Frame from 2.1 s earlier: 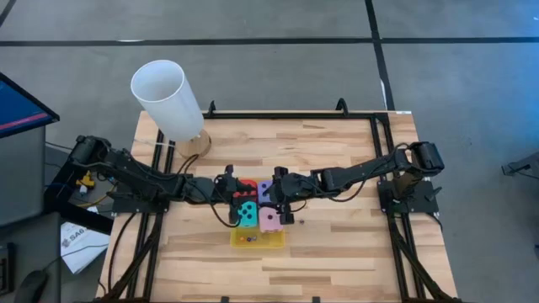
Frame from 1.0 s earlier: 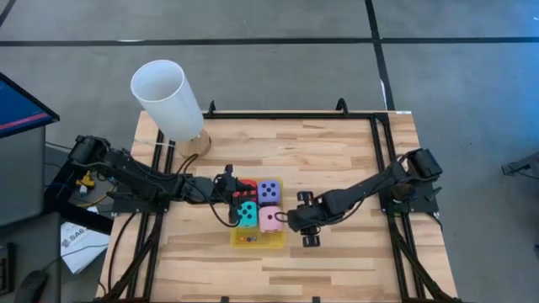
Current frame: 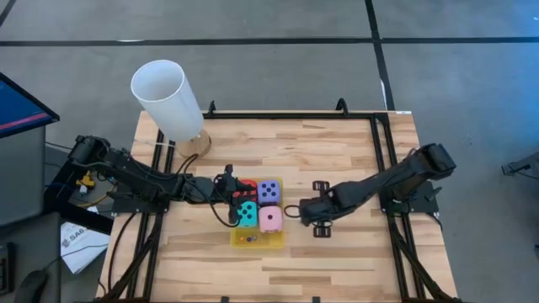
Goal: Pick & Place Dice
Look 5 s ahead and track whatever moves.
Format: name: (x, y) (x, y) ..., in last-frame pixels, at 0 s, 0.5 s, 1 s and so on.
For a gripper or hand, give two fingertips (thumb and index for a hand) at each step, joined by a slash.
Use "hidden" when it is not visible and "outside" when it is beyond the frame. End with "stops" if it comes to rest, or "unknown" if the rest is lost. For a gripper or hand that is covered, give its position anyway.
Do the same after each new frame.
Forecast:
robot's right gripper: (312, 212)/(312, 211) (311, 209)/(311, 209) (312, 206)/(312, 205) (310, 206)/(310, 206) (310, 206)/(310, 206) (310, 206)/(310, 206) (310, 206)/(310, 206) (310, 209)/(310, 201) (310, 213)/(310, 197) (310, 213)/(310, 198) (304, 218)/(304, 204)

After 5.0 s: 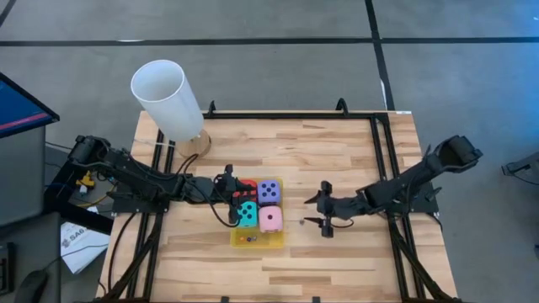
small dark gray die: (302, 221) (302, 221) (302, 221) (302, 221) (302, 221) (298, 217) (295, 212) (274, 213) (260, 221) (242, 235) (237, 239)
robot's right gripper: (304, 218)/(304, 204) (300, 226)/(301, 213) (299, 230)/(299, 216) (300, 230)/(300, 216) (300, 226)/(300, 219) (300, 225)/(300, 221) (295, 217)/(295, 213) (274, 212)/(274, 208) (256, 223)/(256, 218) (260, 226)/(259, 215) (274, 201)/(274, 200)

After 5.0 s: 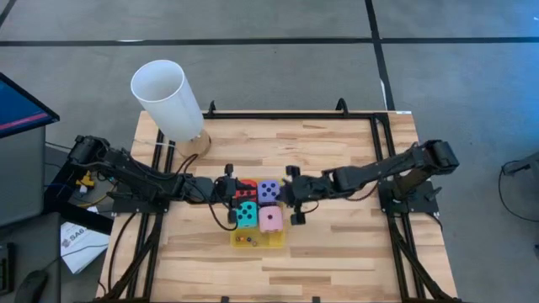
robot's left gripper: (257, 190)/(258, 195) (242, 186)/(243, 191) (227, 180)/(227, 186) (219, 178)/(219, 183) (215, 177)/(216, 183) (215, 177)/(215, 182) (215, 177)/(215, 182) (215, 176)/(215, 182) (215, 176)/(215, 181) (215, 178)/(215, 184) (215, 187)/(215, 193)
robot's right gripper: (275, 199)/(275, 199) (296, 183)/(296, 183) (315, 180)/(315, 180) (328, 178)/(328, 178) (340, 175)/(340, 175) (359, 167)/(358, 167) (348, 172)/(348, 172) (339, 183)/(339, 183) stops

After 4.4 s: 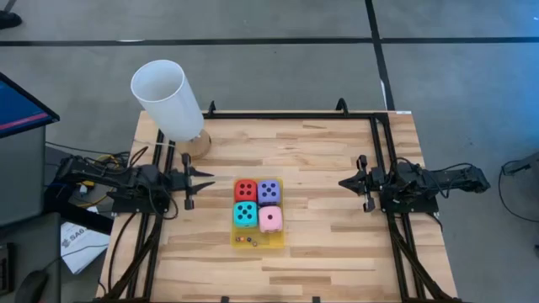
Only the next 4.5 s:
human hand: outside outside outside outside outside outside outside (4, 301)/(13, 296) (5, 301)/(19, 286) (7, 300)/(23, 279)

